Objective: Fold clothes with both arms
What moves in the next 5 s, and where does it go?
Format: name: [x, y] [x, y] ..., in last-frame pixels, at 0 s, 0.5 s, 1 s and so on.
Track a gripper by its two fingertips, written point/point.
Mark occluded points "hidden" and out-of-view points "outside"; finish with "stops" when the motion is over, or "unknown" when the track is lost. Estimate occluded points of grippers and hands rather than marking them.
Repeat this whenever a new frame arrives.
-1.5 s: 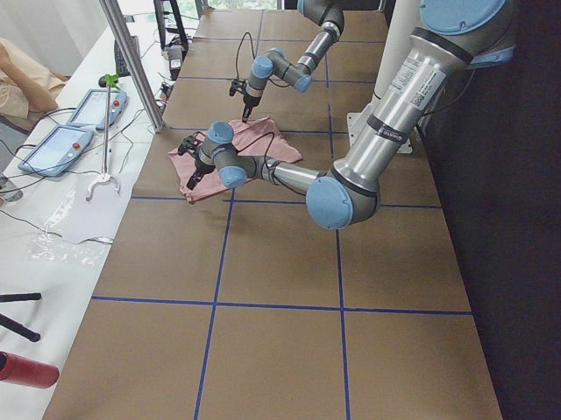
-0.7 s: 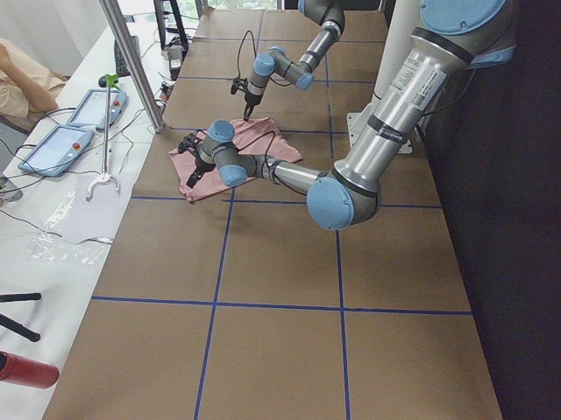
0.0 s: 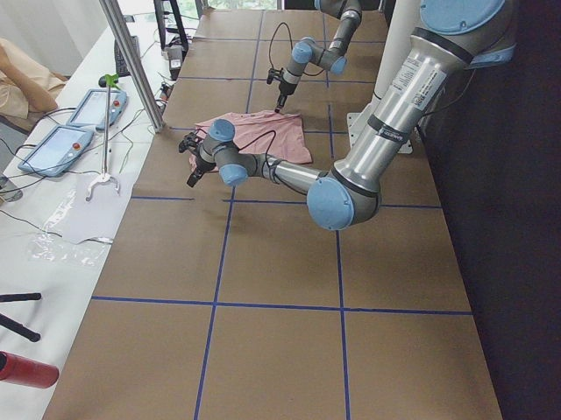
robot's left gripper: [192, 186]/[204, 171] [193, 185]/[205, 170] [204, 175]/[215, 159] [256, 164]/[262, 146] [296, 168]/[298, 149] [307, 163]/[305, 151] [313, 162]/[311, 151] [318, 162]/[316, 151] [317, 157]/[317, 155] [317, 158]/[316, 153] [316, 163]/[314, 152]
robot's right gripper: [278, 112]/[278, 112] [292, 111]/[292, 111] [296, 106]/[296, 100] [300, 96]/[301, 87] stops

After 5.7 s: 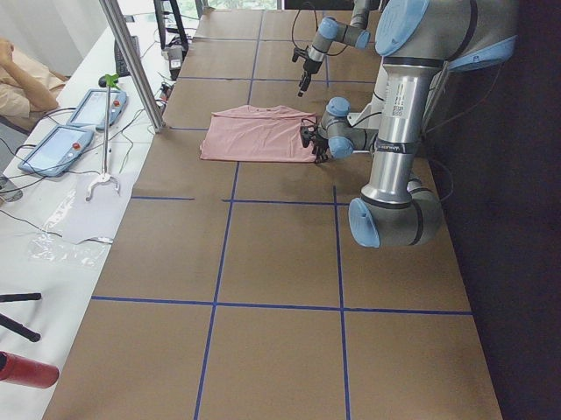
robot's right gripper: [300, 96]/[301, 88] [300, 96]/[301, 88] [304, 102]/[307, 94] [309, 113]/[313, 106] [308, 117]/[312, 110] [308, 120]/[312, 113] [309, 121]/[312, 114] [309, 122]/[313, 115] [309, 122]/[313, 116] stops

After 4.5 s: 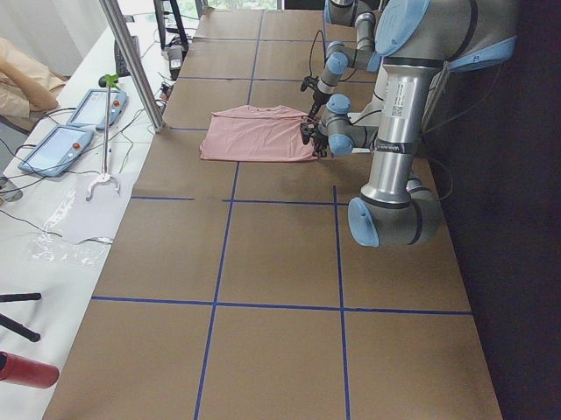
pink shirt: [259, 135] [259, 135] [268, 132] [278, 129] [284, 128] stops
robot's left gripper: [315, 155]/[315, 155] [315, 155]/[315, 155] [315, 153]/[315, 153] [322, 132]/[322, 132] [335, 108]/[335, 107] [321, 115]/[321, 115] [292, 122]/[292, 121] [276, 131]/[276, 130] [265, 142]/[265, 142] [263, 145]/[263, 142] [260, 147]/[263, 133]
robot's right gripper: [310, 122]/[312, 118] [310, 122]/[311, 119] [309, 119]/[309, 119] [312, 100]/[313, 100] [330, 78]/[331, 78] [319, 86]/[319, 86] [295, 90]/[295, 89] [279, 100]/[279, 99] [271, 109]/[272, 108] [268, 113]/[269, 110] [272, 118]/[275, 107]

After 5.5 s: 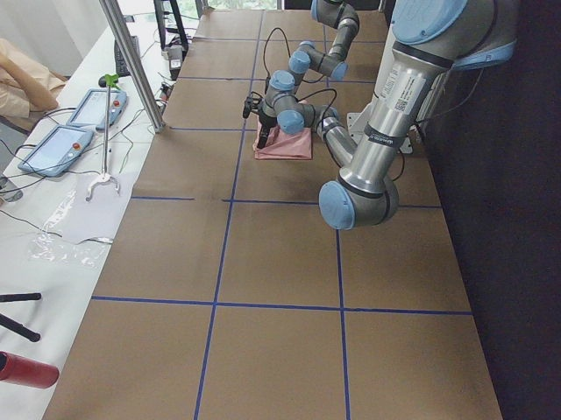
robot's left gripper: [259, 148]/[263, 132] [260, 148]/[263, 132] [262, 152]/[265, 136] [276, 152]/[277, 137] [273, 155]/[274, 141] [244, 166]/[247, 152] [228, 159]/[234, 145] [225, 152]/[235, 137] [213, 170]/[228, 155] [213, 192]/[227, 175] [209, 223]/[222, 202]
robot's right gripper: [277, 123]/[278, 109] [255, 114]/[257, 100] [235, 100]/[237, 87] [234, 98]/[236, 87] [234, 98]/[237, 86] [235, 98]/[238, 87] [240, 95]/[242, 84] [244, 73]/[244, 63] [248, 43]/[245, 34] [258, 29]/[255, 20] [274, 22]/[273, 14]

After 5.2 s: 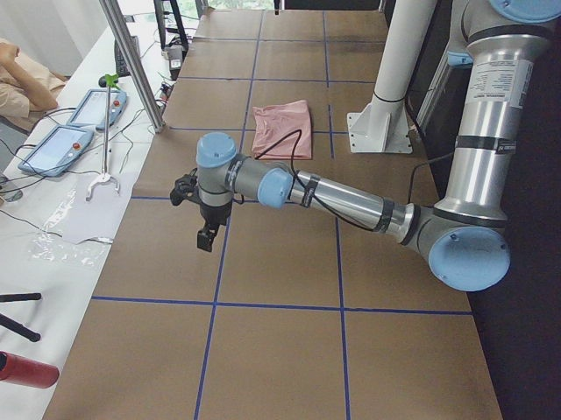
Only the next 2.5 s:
robot's left gripper: [209, 249]/[223, 225] [223, 308]/[235, 277] [232, 315]/[243, 283] stops
robot's right gripper: [278, 16]/[278, 9] [281, 7]/outside [286, 9]/[289, 2] [291, 11]/[293, 4] stops

